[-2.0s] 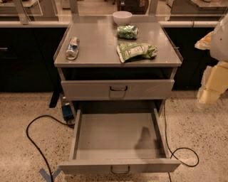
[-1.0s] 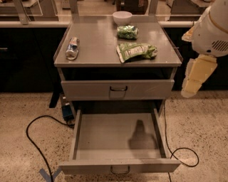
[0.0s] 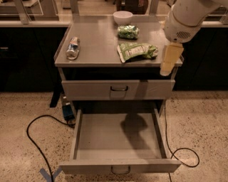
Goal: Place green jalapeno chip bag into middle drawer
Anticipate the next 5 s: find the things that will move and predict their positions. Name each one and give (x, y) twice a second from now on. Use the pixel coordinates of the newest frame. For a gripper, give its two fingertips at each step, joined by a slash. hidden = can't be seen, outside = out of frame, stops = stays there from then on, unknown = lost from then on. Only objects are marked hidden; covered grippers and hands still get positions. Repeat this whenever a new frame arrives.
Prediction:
yellow-fingered robot gripper: (165, 74)/(163, 67) (164, 70)/(162, 63) (163, 65)/(162, 59) (162, 62)/(161, 56) (159, 61)/(159, 54) (155, 60)/(155, 52) (146, 62)/(148, 49) (142, 64)/(146, 45) (140, 61)/(142, 46) (140, 57)/(141, 48) (138, 55)/(139, 50)

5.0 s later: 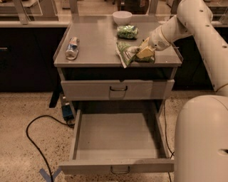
green jalapeno chip bag: (134, 54) (134, 47) (134, 40) (125, 57) (120, 77) (121, 81) (126, 93) (129, 108) (130, 113) (129, 122) (128, 128)
yellow-fingered robot gripper: (138, 55)/(139, 50) (138, 48)/(139, 42) (138, 41)/(139, 35) (130, 58)/(131, 51) (124, 77)/(125, 71) (125, 81)/(127, 75) (129, 93)/(131, 88) (133, 109)/(134, 104) (134, 114)/(135, 109) (132, 123)/(134, 119) (131, 129)/(133, 125)

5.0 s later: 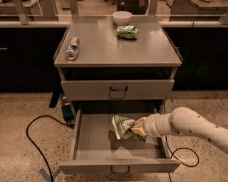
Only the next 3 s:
green jalapeno chip bag: (128, 128) (121, 134) (117, 138) (116, 140) stops
yellow-fingered robot gripper: (131, 129)/(133, 125) (125, 135)/(126, 131) (120, 138)/(122, 134) (118, 140)/(120, 136) stops

